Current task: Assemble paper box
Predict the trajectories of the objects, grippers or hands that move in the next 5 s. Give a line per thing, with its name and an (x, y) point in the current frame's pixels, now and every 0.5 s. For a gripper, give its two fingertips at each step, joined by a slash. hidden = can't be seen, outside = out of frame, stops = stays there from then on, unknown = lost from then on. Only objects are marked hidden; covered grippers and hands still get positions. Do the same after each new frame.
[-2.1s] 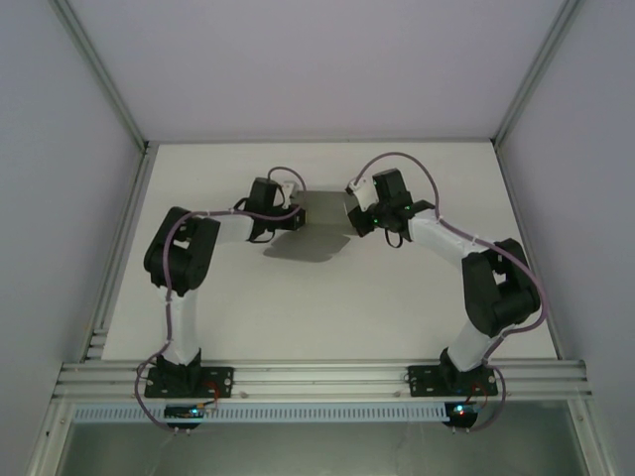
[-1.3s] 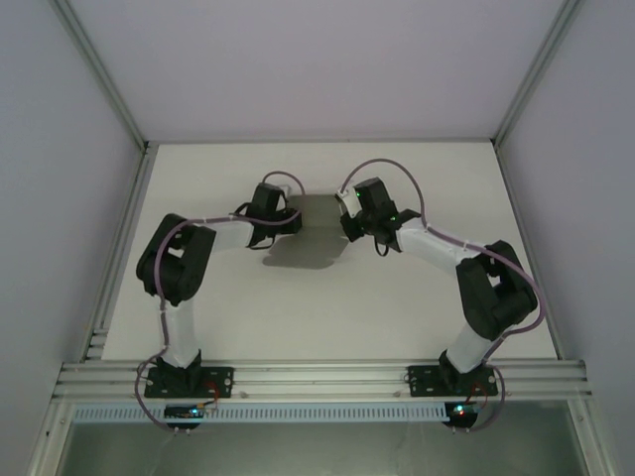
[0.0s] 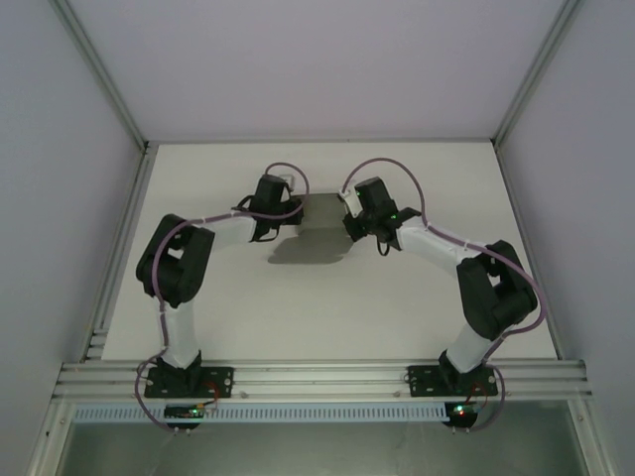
grey cardboard box: (315, 229) (313, 231) (312, 232) (311, 232) (306, 232) (301, 232) (304, 232) (308, 232) (312, 229) (309, 232) (309, 235)
robot's left gripper: (296, 205)/(297, 204) (292, 207)/(294, 207) (283, 206)/(285, 206) (283, 206)/(285, 206) (281, 205)/(283, 205) (275, 203)/(277, 203) (282, 207)/(283, 207) (289, 210)/(290, 210) (291, 204)/(292, 204) (288, 209)/(289, 209) (286, 211)/(287, 211)
robot's right gripper: (350, 216)/(351, 216) (349, 219)/(356, 214) (367, 193)/(401, 182) (355, 182)/(387, 173) (345, 197)/(374, 188) (331, 201)/(357, 190) (339, 198)/(360, 189) (338, 206)/(344, 201) (341, 198)/(342, 197) (343, 193)/(363, 184) (328, 198)/(353, 186)

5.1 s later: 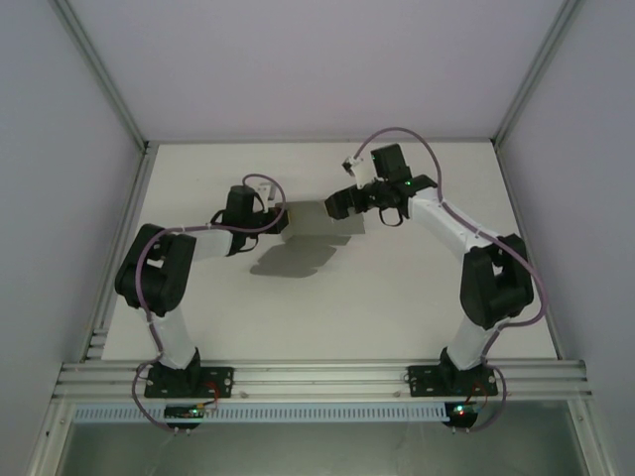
grey cardboard box: (309, 235) (308, 230) (309, 226) stops
robot's right gripper: (327, 205)/(352, 192) (318, 197)/(347, 184) (334, 195)/(368, 184) (357, 231)/(388, 218) (350, 221)/(380, 210) (337, 217)/(368, 204) (335, 216)/(366, 201) (356, 200)/(377, 193) (352, 210)/(363, 207) (354, 213)/(358, 212) (357, 203)/(358, 203)

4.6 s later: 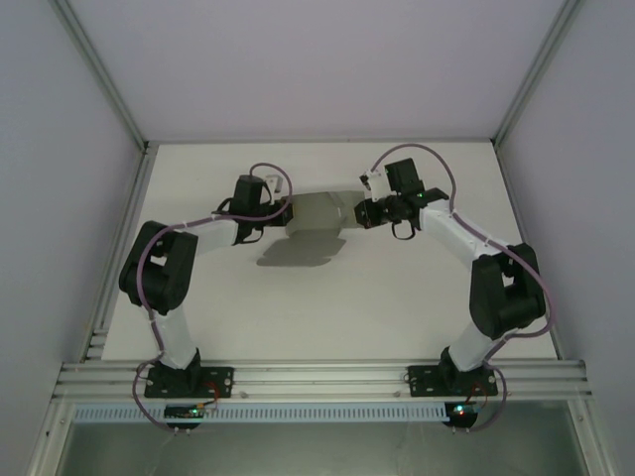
robot's right gripper: (355, 213)/(357, 212) (357, 202)/(358, 202) (352, 204)/(362, 201) (387, 183)/(424, 179) (347, 212)/(368, 207) (320, 218)/(333, 212) (317, 218)/(330, 213) (324, 215)/(335, 212) (320, 217)/(332, 213) (318, 210)/(328, 206) (331, 201)/(332, 201)

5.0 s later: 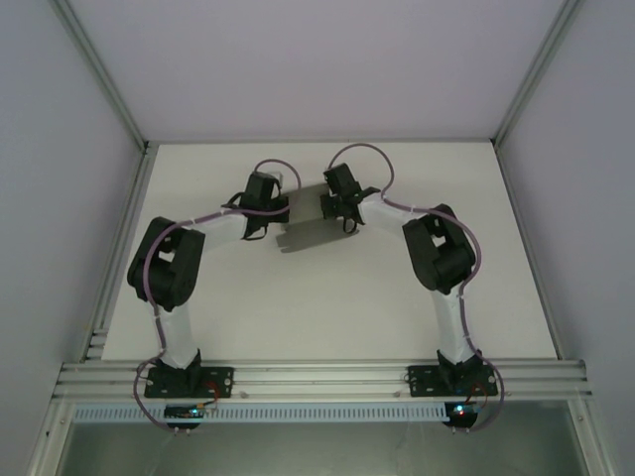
grey cardboard box: (313, 217) (314, 222) (316, 228) (312, 232) (303, 237) (295, 242) (283, 265) (305, 267) (312, 267) (313, 268) (318, 259)
robot's left gripper: (283, 203)/(284, 203) (288, 205)/(289, 205) (291, 207)/(292, 207) (291, 207)/(292, 208) (288, 200)/(289, 200) (290, 205)/(291, 206) (301, 235)/(301, 236) (316, 249)/(316, 250) (316, 231)/(317, 258) (289, 169)/(310, 200) (198, 223)/(231, 217)
robot's right gripper: (331, 201)/(333, 201) (339, 203)/(341, 203) (336, 207)/(353, 203) (339, 201)/(364, 196) (366, 193)/(401, 194) (393, 195)/(430, 200) (396, 207)/(432, 211) (399, 209)/(436, 213) (403, 213)/(439, 217) (360, 221)/(390, 208) (307, 253)/(311, 228)

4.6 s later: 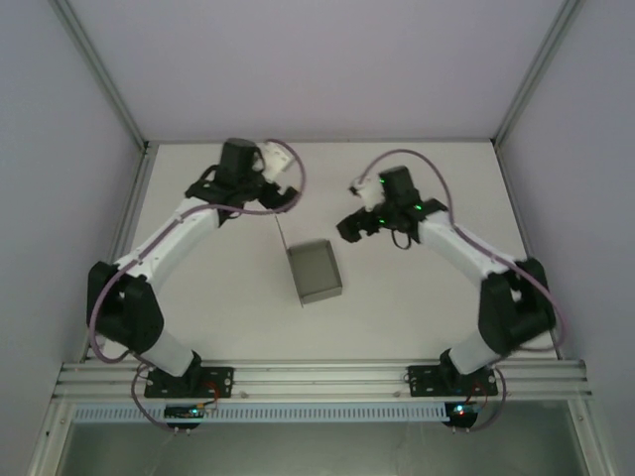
grey cardboard box: (313, 268) (319, 257) (326, 245) (332, 234) (332, 237) (332, 237) (332, 237) (332, 237) (332, 236) (330, 224) (328, 210)
robot's left gripper: (265, 163)/(293, 187) (197, 229)/(229, 222) (194, 229)/(227, 219) (202, 219)/(233, 210) (256, 201)/(283, 214) (280, 199)/(299, 222) (287, 211)/(297, 225) (291, 217)/(293, 220) (293, 214)/(297, 220) (297, 210)/(297, 210) (300, 174)/(300, 174)
robot's right gripper: (341, 224)/(366, 206) (307, 254)/(310, 231) (319, 237)/(320, 236) (355, 254)/(362, 253) (348, 237)/(383, 227) (351, 206)/(369, 176) (353, 212)/(357, 195) (358, 215)/(360, 205) (364, 219)/(366, 208) (365, 208)/(365, 207) (354, 186)/(355, 186)

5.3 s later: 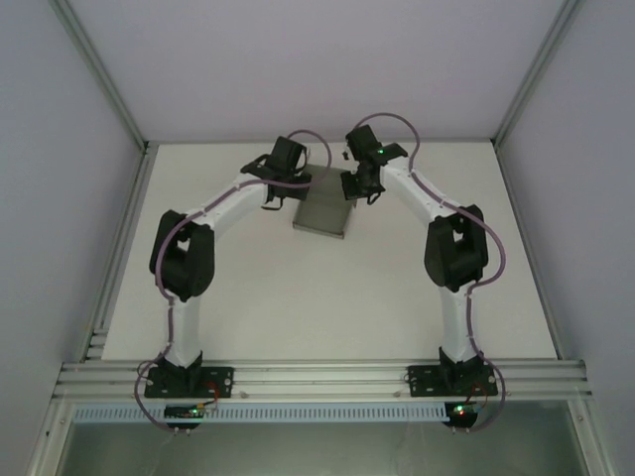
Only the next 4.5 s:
grey cardboard box: (326, 201) (324, 202) (326, 199) (326, 204) (319, 215) (314, 221) (312, 222) stops
robot's left gripper: (298, 181)/(298, 181) (297, 190)/(297, 190) (304, 181)/(304, 181) (304, 198)/(304, 198) (295, 215)/(307, 216) (273, 208)/(306, 211) (257, 200)/(285, 189) (274, 216)/(294, 205) (279, 220)/(294, 213) (282, 225)/(295, 219)
robot's right gripper: (352, 189)/(353, 189) (348, 192)/(349, 192) (347, 185)/(348, 185) (349, 196)/(350, 196) (342, 202)/(343, 201) (337, 207)/(338, 207) (336, 209)/(336, 209) (331, 216)/(334, 215) (330, 234)/(340, 229) (339, 243)/(368, 227)

